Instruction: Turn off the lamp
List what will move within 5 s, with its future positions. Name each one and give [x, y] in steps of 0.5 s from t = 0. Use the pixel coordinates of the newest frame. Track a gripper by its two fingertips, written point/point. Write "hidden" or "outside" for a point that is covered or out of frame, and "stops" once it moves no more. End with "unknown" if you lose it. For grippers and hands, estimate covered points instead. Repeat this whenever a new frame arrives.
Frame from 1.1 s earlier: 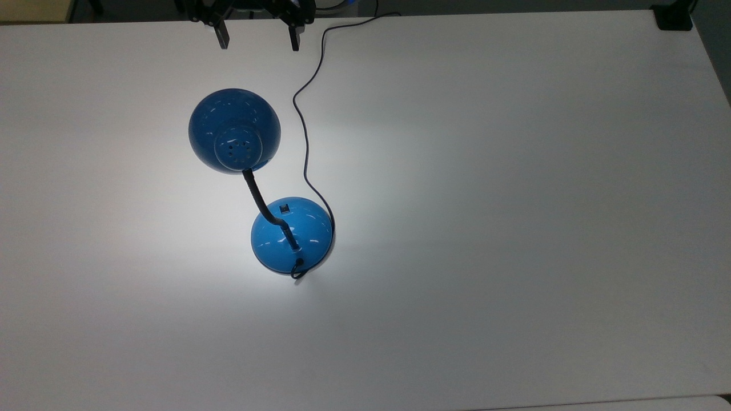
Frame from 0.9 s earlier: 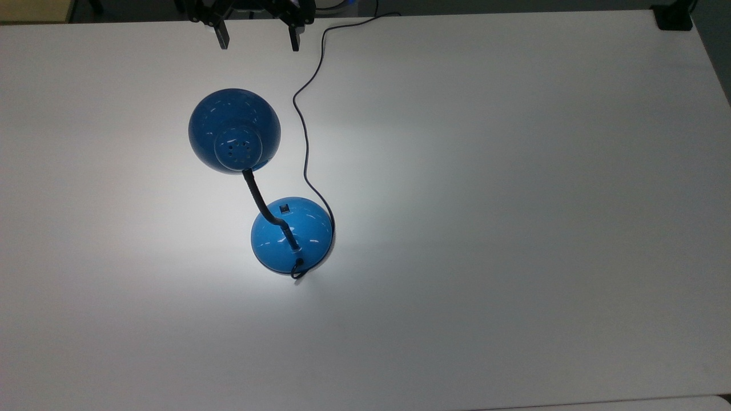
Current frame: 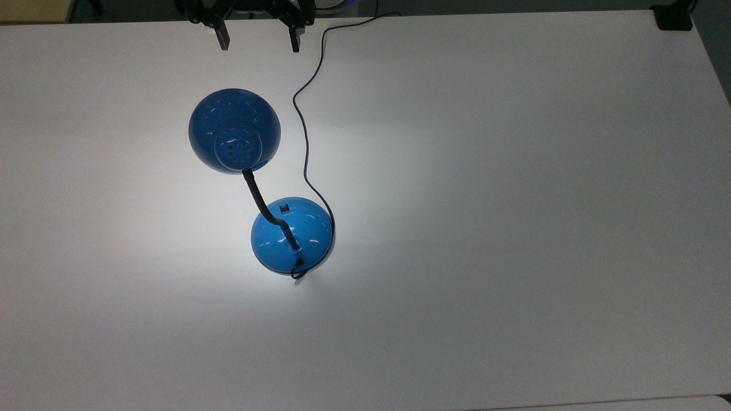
black robot gripper: [225, 48]/[296, 50] [227, 45]/[298, 44] [217, 46]/[283, 29] [235, 75]/[274, 63] [263, 121]/[274, 120] [283, 171]/[288, 171] [287, 191]/[292, 191] [286, 200]/[291, 200] [283, 207]/[287, 207] [281, 211]/[286, 211] [279, 198]/[283, 198]

